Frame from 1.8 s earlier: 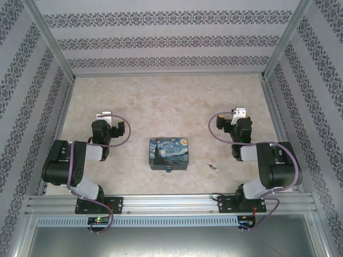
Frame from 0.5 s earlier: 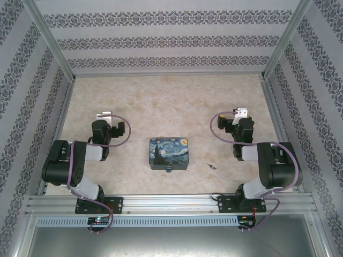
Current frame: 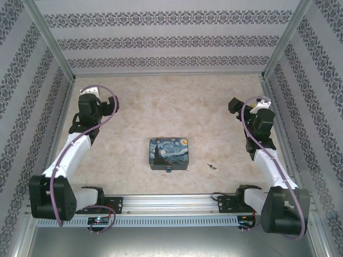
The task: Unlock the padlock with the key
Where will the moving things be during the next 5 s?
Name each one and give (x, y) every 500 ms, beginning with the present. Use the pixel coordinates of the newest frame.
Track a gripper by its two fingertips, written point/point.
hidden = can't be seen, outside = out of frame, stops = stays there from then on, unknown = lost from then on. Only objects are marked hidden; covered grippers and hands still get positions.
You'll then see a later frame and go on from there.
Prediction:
Starry Night tin box: (169, 154) (169, 154) (169, 153) (170, 150) (169, 139) (169, 133) stops
small blue padlock: (168, 170) (168, 170) (168, 169) (169, 166) (169, 155) (168, 148) stops
robot's left gripper: (94, 102)/(113, 99) (124, 135)/(139, 130) (139, 152)/(153, 149) (150, 149)/(161, 147) (153, 134)/(165, 131) (152, 129)/(165, 125) (139, 127)/(153, 121) (149, 139)/(163, 134) (152, 143)/(167, 139) stops
robot's right gripper: (234, 98)/(249, 106) (200, 133)/(207, 139) (184, 152)/(193, 155) (183, 149)/(188, 151) (185, 134)/(188, 136) (181, 127)/(188, 131) (199, 132)/(208, 137) (207, 155)/(216, 160) (204, 161)/(214, 165) (196, 165)/(206, 168) (194, 165)/(204, 166)

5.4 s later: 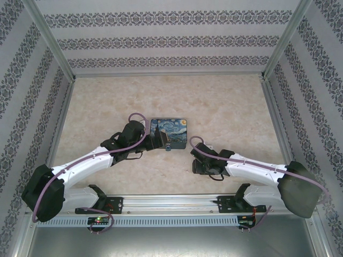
robot's right gripper: (196, 168)/(205, 168) (199, 169)/(205, 169) (200, 168)/(200, 168) (196, 162)/(197, 162) (192, 164)/(201, 164) (192, 170)/(200, 169) (192, 170)/(198, 169) (193, 169)/(193, 169) (190, 168)/(197, 168) (190, 176)/(196, 174) (192, 174)/(194, 173)

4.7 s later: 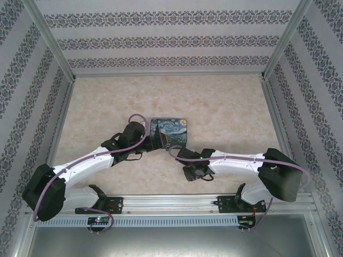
small metal keys: hidden hidden hidden hidden hidden (170, 124) hidden hidden (169, 126) (171, 129) (170, 131)
robot's left gripper: (151, 145)/(166, 141) (151, 145)/(166, 141) (154, 144)/(168, 138) (158, 141)/(168, 131) (166, 130)/(168, 122) (168, 125)/(169, 117) stops
robot's right gripper: (190, 175)/(195, 173) (192, 173)/(192, 172) (190, 158)/(190, 157) (185, 146)/(186, 146) (171, 130)/(171, 130) (168, 125)/(169, 125) (169, 123)/(170, 123) (169, 125)/(169, 125) (169, 125)/(169, 125) (172, 128)/(172, 128) (172, 131)/(172, 131)

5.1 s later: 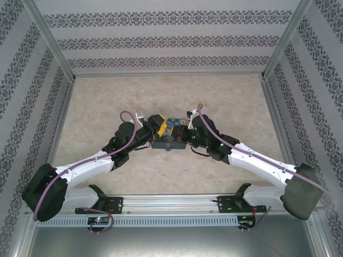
small metal keys: (170, 132) (169, 131) (168, 130) (168, 130) (168, 130) (167, 129) (166, 128) stops
robot's right gripper: (171, 131)/(172, 131) (170, 131)/(171, 131) (170, 129)/(170, 129) (170, 129)/(170, 129) (170, 129)/(170, 129) (169, 125)/(169, 125) (166, 125)/(167, 125) (166, 124)/(166, 125) (167, 129)/(167, 129) (166, 130)/(167, 130) (163, 125)/(163, 125)

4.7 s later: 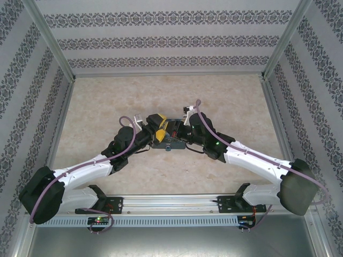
small metal keys: (164, 128) (163, 129) (163, 130) (162, 132) (162, 135) (164, 137) (165, 133) (163, 129) (162, 130) (163, 132) (163, 134)
robot's right gripper: (165, 126)/(166, 126) (163, 125)/(163, 126) (166, 128)/(166, 128) (166, 128)/(166, 128) (161, 136)/(161, 136) (168, 135)/(169, 135) (168, 132)/(168, 132) (165, 126)/(165, 126) (164, 129)/(164, 129) (166, 131)/(166, 131) (165, 133)/(165, 133)

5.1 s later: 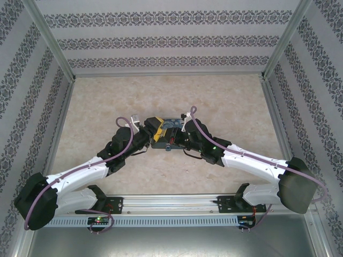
robot's right gripper: (165, 133)/(165, 133) (163, 131)/(164, 131) stops

